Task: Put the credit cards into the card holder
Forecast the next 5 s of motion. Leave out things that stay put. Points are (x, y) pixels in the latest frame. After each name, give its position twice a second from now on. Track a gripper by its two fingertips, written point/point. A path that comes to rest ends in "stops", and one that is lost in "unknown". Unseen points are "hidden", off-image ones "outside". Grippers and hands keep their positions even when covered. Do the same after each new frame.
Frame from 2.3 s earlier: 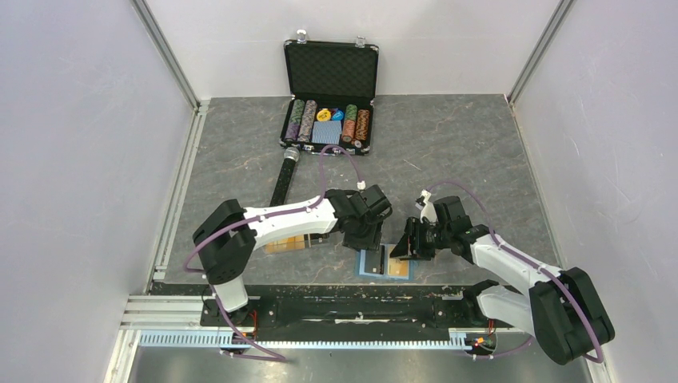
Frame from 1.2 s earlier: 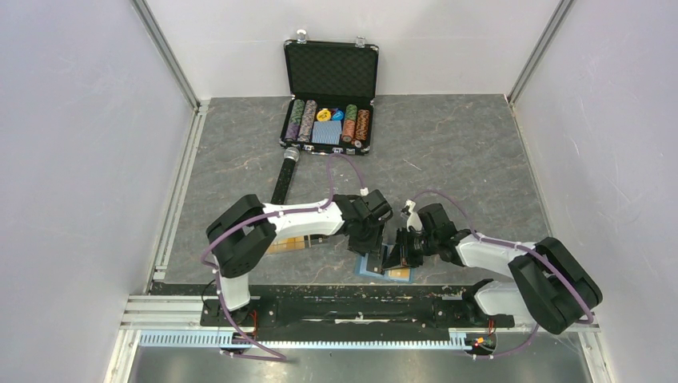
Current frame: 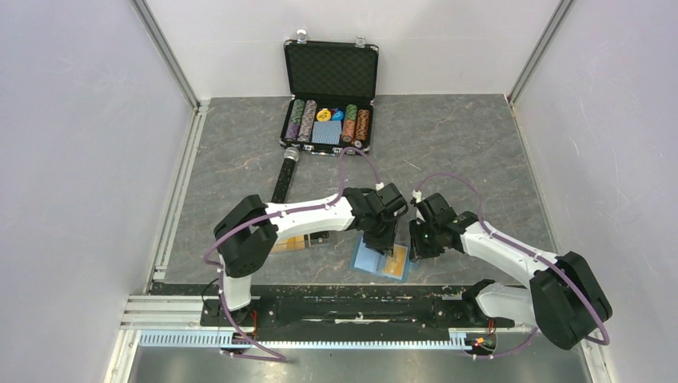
clear plastic card tray: (297, 234) (297, 234) (297, 234) (297, 234) (297, 234) (297, 234) (297, 234) (299, 234) (314, 232) stops
orange credit card: (284, 236) (284, 236) (284, 236) (284, 236) (284, 236) (284, 236) (284, 236) (286, 236) (301, 233) stops
robot's left gripper: (385, 253)/(392, 254) (400, 261)/(413, 263) (361, 221)/(371, 217) (293, 225)/(309, 219) (258, 233)/(278, 227) (266, 238)/(281, 233) (286, 239)/(296, 235) (275, 224)/(290, 218) (275, 235)/(290, 230) (275, 242)/(286, 238) (284, 243)/(285, 243)
robot's right gripper: (411, 257)/(415, 256) (412, 246)/(416, 245) (391, 238)/(396, 237) (358, 233)/(362, 231) (344, 226)/(350, 225) (335, 230)/(341, 228) (315, 222)/(321, 221) (318, 224)/(324, 222) (331, 225)/(338, 222) (315, 224)/(326, 219) (312, 235)/(322, 231)

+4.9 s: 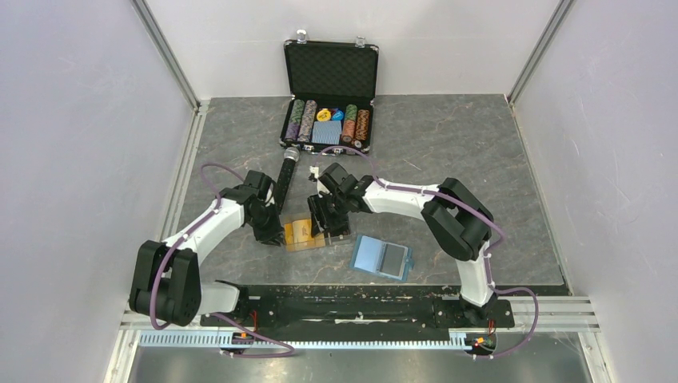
clear plastic card tray: (318, 232) (317, 232) (317, 232) (317, 232) (317, 232) (316, 232) (314, 233) (314, 233) (312, 232) (308, 231) (297, 230)
orange credit card: (303, 233) (297, 232) (296, 231) (294, 230) (293, 230) (294, 228) (321, 215) (367, 214) (384, 216) (393, 229) (394, 243)
robot's left gripper: (283, 243)/(285, 243) (285, 243)/(286, 243) (285, 243)/(286, 243) (285, 243)/(286, 243) (285, 243)/(286, 243) (285, 243)/(285, 242) (274, 232)/(282, 230) (306, 227)/(315, 225) (355, 234)/(365, 235) (361, 238)/(369, 239) (335, 239)/(341, 239)
robot's right gripper: (313, 234)/(324, 231) (301, 239)/(304, 238) (303, 238)/(303, 238) (305, 235)/(305, 235) (297, 238)/(298, 238) (297, 238)/(297, 238) (328, 213)/(328, 213) (369, 222)/(369, 222) (387, 223)/(387, 223) (397, 232)/(397, 232) (395, 252)/(395, 252)

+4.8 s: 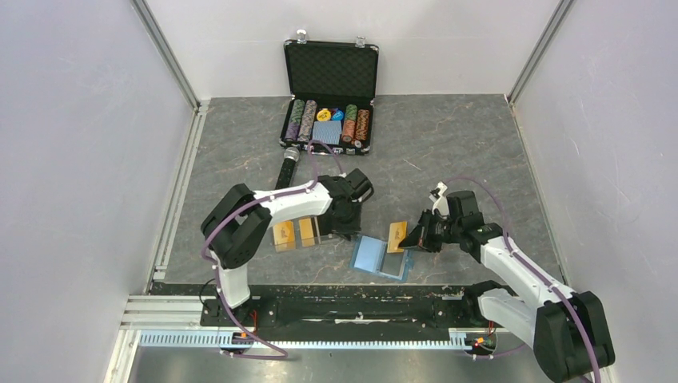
clear plastic card tray: (306, 231) (292, 230) stops
orange credit card: (397, 237) (390, 252) (387, 257) (385, 259) (383, 258) (380, 254) (378, 255) (376, 256) (374, 257) (375, 255) (378, 251)
robot's left gripper: (350, 238)/(356, 238) (341, 242)/(347, 242) (347, 250)/(352, 250) (347, 252)/(351, 252) (349, 254)/(353, 254) (351, 256)/(353, 256) (353, 260)/(355, 260) (355, 261)/(356, 261) (359, 260)/(360, 260) (353, 255)/(360, 256) (348, 248)/(367, 249)
robot's right gripper: (399, 245)/(399, 245) (392, 260)/(392, 260) (389, 266)/(389, 266) (391, 268)/(391, 268) (387, 264)/(387, 264) (385, 260)/(385, 260) (377, 266)/(378, 266) (375, 254)/(388, 255) (372, 256)/(384, 256) (371, 255)/(375, 255) (371, 246)/(380, 246)

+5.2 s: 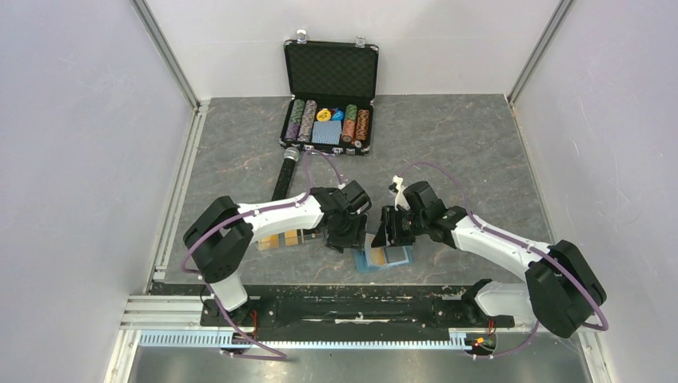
robot's left gripper: (344, 251)/(362, 253) (338, 245)/(357, 247) (346, 255)/(365, 254) (354, 257)/(370, 255) (357, 256)/(371, 255) (356, 256)/(369, 254) (358, 255)/(367, 253) (358, 254)/(367, 253) (351, 246)/(367, 244) stops
robot's right gripper: (373, 244)/(382, 244) (378, 245)/(386, 245) (373, 249)/(380, 248) (373, 255)/(379, 256) (373, 253)/(379, 253) (371, 252)/(376, 253) (382, 252)/(388, 252) (375, 255)/(378, 256) (373, 241)/(378, 240) (395, 252)/(398, 252) (404, 262)/(405, 262)

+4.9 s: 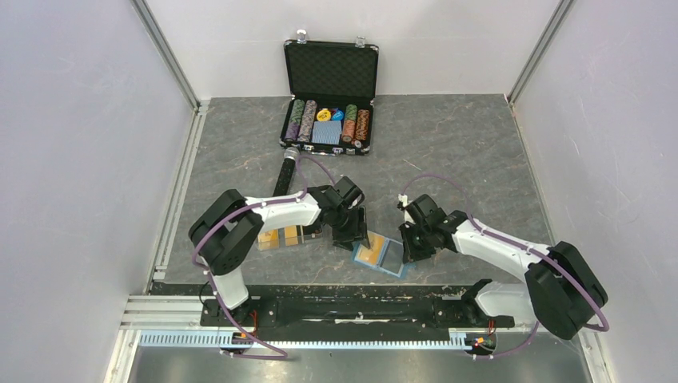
robot's left gripper: (354, 249)/(369, 247) (360, 248)/(373, 246) (380, 250)/(391, 247) (386, 259)/(398, 255) (389, 261)/(392, 260) (387, 259)/(394, 257) (391, 257)/(399, 256) (392, 260)/(396, 260) (395, 259)/(395, 259) (385, 255)/(385, 255) (383, 255)/(383, 255)
robot's right gripper: (404, 262)/(405, 261) (404, 261)/(404, 261) (397, 260)/(397, 260) (392, 260)/(393, 260) (402, 248)/(403, 248) (395, 244)/(396, 244) stops

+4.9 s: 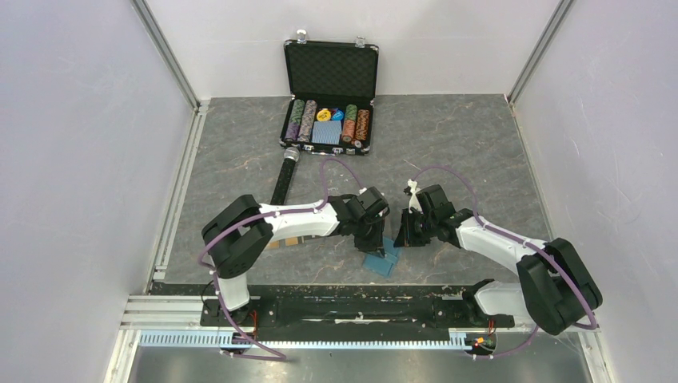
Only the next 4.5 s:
robot's left gripper: (383, 254)/(383, 254) (382, 255)/(382, 255) (381, 255)/(381, 255) (381, 256)/(381, 256) (381, 256)/(381, 256) (381, 256)/(381, 256) (384, 255)/(384, 255) (372, 248)/(386, 248) (352, 216)/(370, 211) (301, 198)/(315, 184)
robot's right gripper: (395, 244)/(395, 244) (397, 245)/(397, 245) (388, 251)/(388, 251) (386, 253)/(386, 253) (388, 255)/(388, 255) (387, 254)/(387, 254) (387, 247)/(387, 247) (388, 243)/(392, 242) (384, 231)/(408, 229) (388, 221)/(413, 222)

